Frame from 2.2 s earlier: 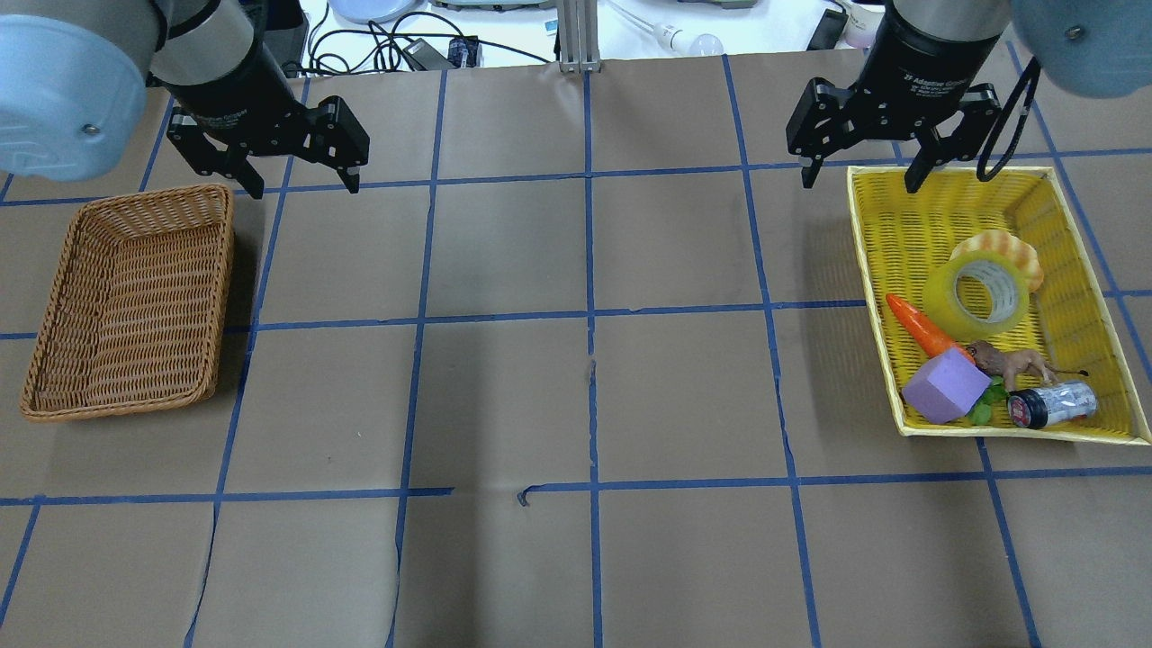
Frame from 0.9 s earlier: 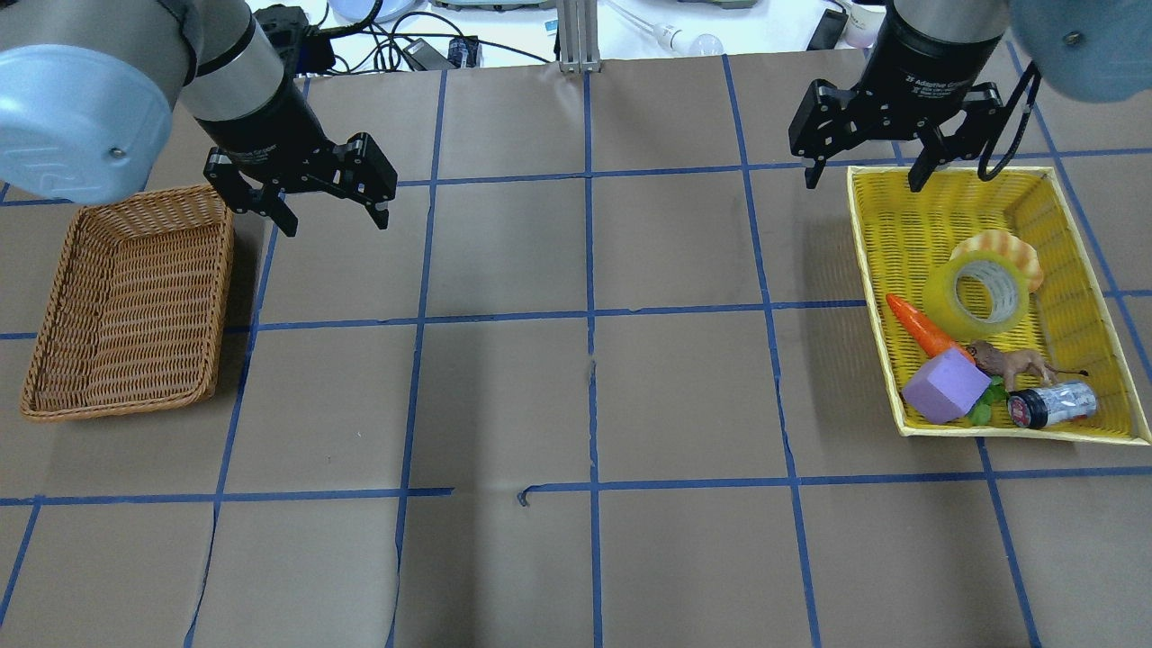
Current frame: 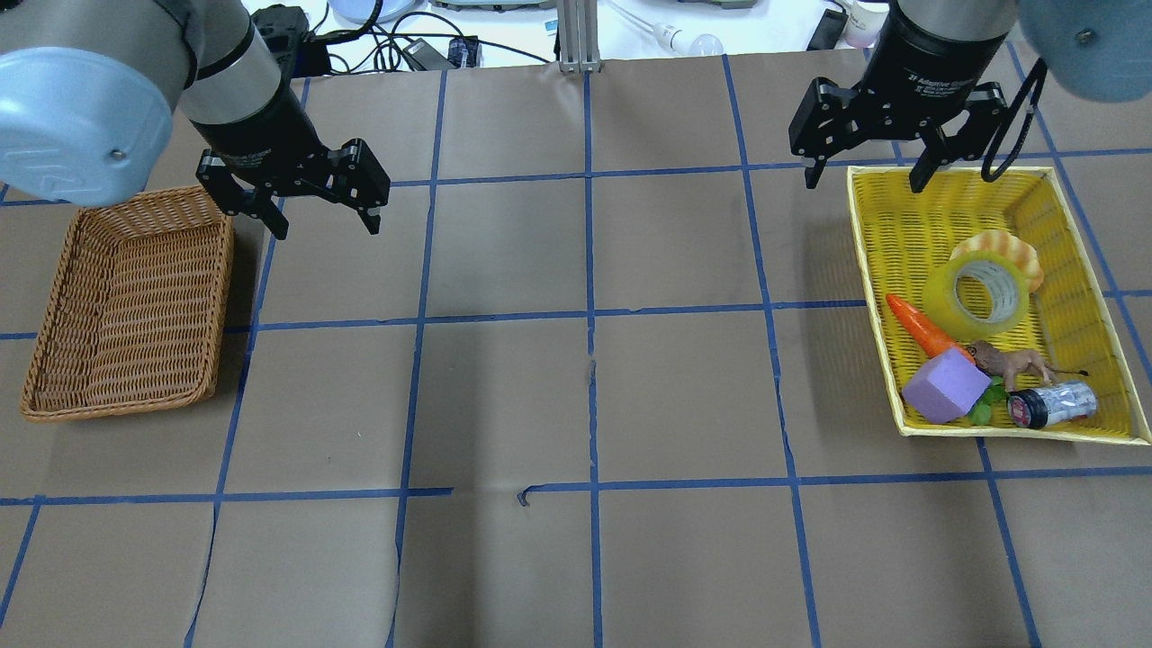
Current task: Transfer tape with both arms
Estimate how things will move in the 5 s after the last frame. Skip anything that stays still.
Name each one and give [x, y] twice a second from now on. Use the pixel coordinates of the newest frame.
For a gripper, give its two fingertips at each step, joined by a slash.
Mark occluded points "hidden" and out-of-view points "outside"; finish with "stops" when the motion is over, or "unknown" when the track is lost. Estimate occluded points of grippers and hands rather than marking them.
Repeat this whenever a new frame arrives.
yellow tape roll: [976, 295] [976, 295] [976, 295] [976, 295] [976, 295] [976, 295] [974, 270] [971, 238] [875, 242] [681, 285] [580, 337]
robot's right gripper: [812, 182]/[908, 186] [813, 183]/[909, 187] [871, 173]/[967, 180] [950, 208]/[1032, 229] [921, 250]/[990, 276] [915, 264]/[976, 290] [938, 279]/[956, 287] [951, 234]/[968, 241] [831, 199]/[846, 208] [642, 248]/[653, 259] [545, 313]/[554, 324]

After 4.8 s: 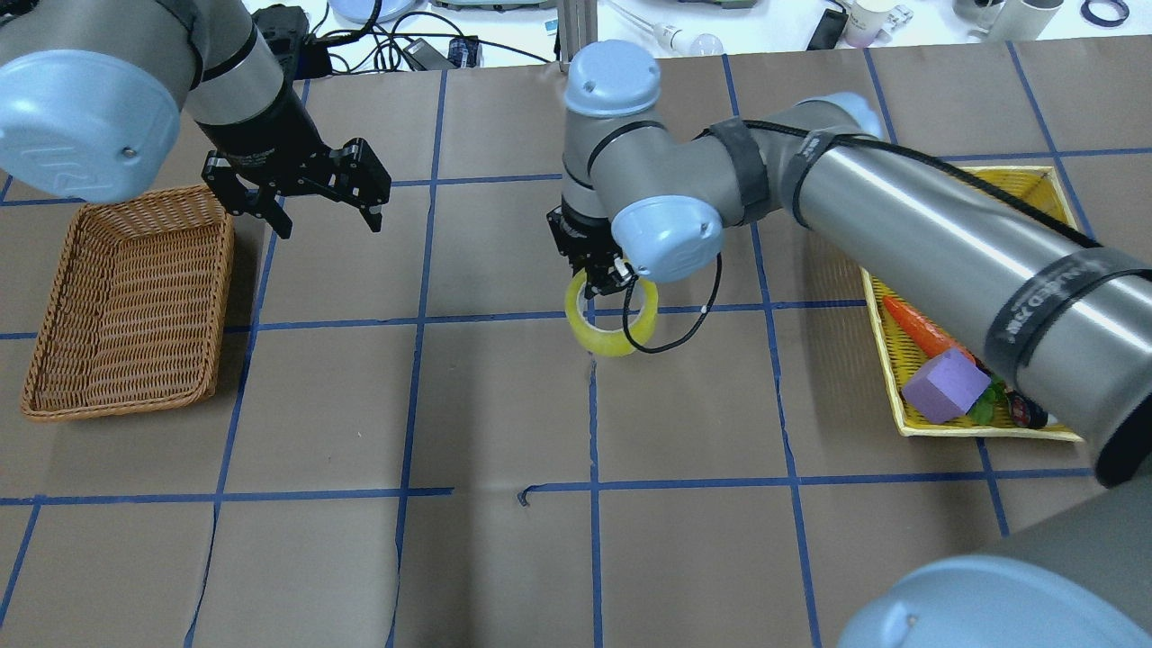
yellow tape roll: [610, 311] [546, 366] [536, 374] [536, 374] [536, 374] [536, 374] [536, 374] [539, 376] [442, 344] [318, 304] [195, 303]
robot's left gripper: [291, 231]/[374, 224] [291, 232]/[374, 225] [293, 232]/[375, 225] [312, 247]/[393, 240] [421, 315]/[494, 308] [471, 374]/[538, 371] [476, 380]/[538, 379] [493, 382]/[523, 381] [443, 342]/[458, 342] [278, 301]/[294, 304] [110, 310]/[125, 312]
robot's right gripper: [580, 284]/[590, 295] [517, 335]/[527, 347] [503, 312]/[539, 352] [638, 217]/[693, 259] [788, 192]/[861, 220] [820, 177]/[899, 203] [797, 168]/[879, 189] [801, 185]/[884, 194] [808, 211]/[893, 218] [826, 204]/[916, 208] [827, 204]/[918, 207]

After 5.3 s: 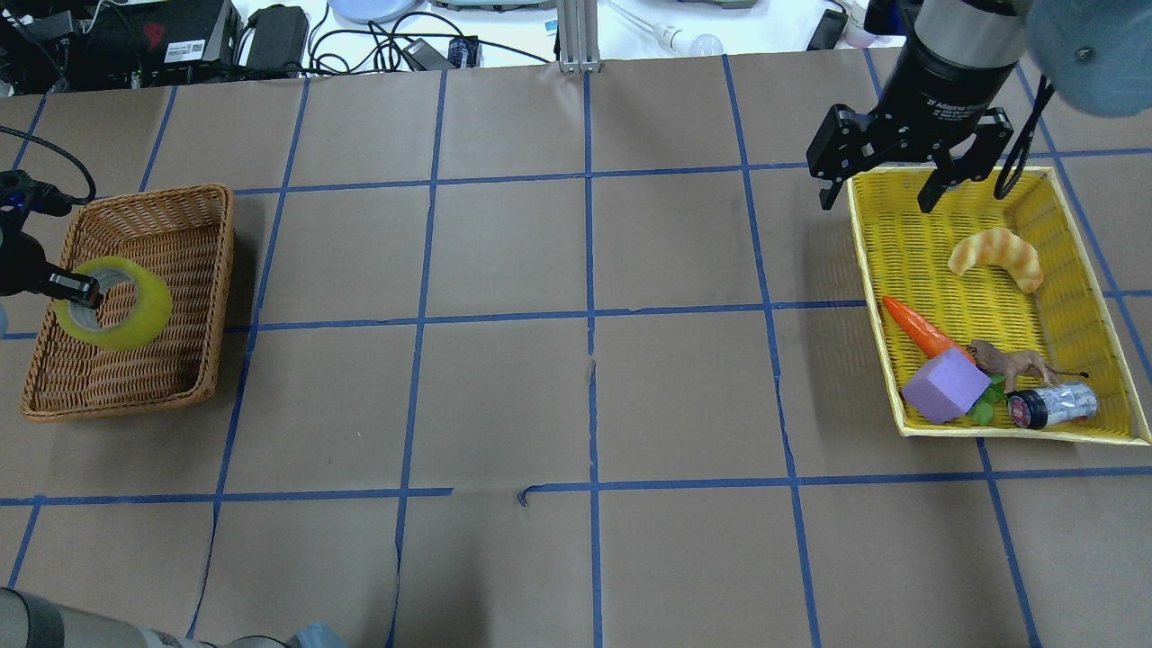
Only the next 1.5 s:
robot's left gripper: [77, 296]/[92, 299] [69, 264]/[110, 274] [105, 232]/[176, 240] [204, 211]/[284, 207]

